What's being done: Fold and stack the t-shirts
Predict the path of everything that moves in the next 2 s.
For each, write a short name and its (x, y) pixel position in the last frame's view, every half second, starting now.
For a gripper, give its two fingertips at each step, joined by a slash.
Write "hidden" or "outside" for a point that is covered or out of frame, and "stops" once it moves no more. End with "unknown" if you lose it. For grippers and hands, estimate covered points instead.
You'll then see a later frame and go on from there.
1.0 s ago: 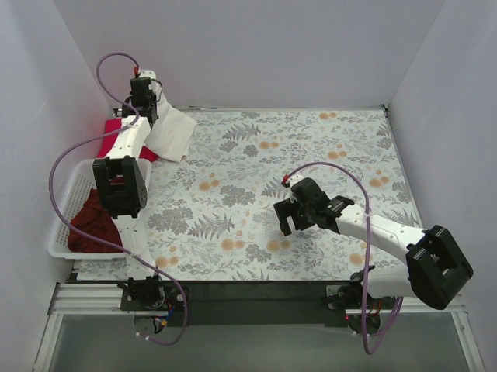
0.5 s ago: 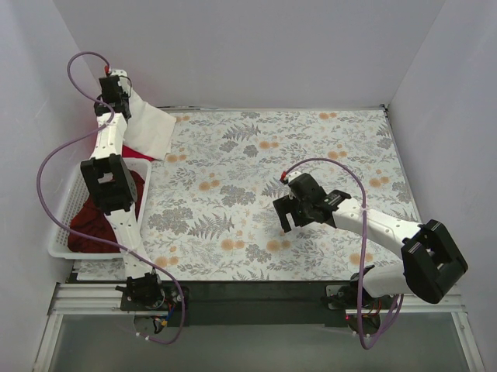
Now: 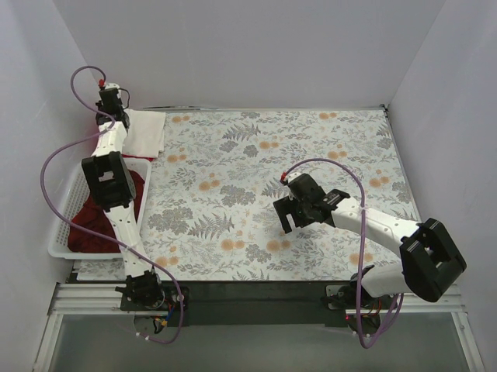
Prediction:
robot's left gripper: (102, 125)/(104, 125) (88, 130)/(111, 126) (130, 111)/(155, 99) (96, 159)/(127, 142) (95, 179)/(125, 158)
robot's right gripper: (284, 227)/(305, 217) (288, 221)/(311, 213) (324, 189)/(351, 189) (367, 178)/(400, 181) (377, 187)/(411, 191)

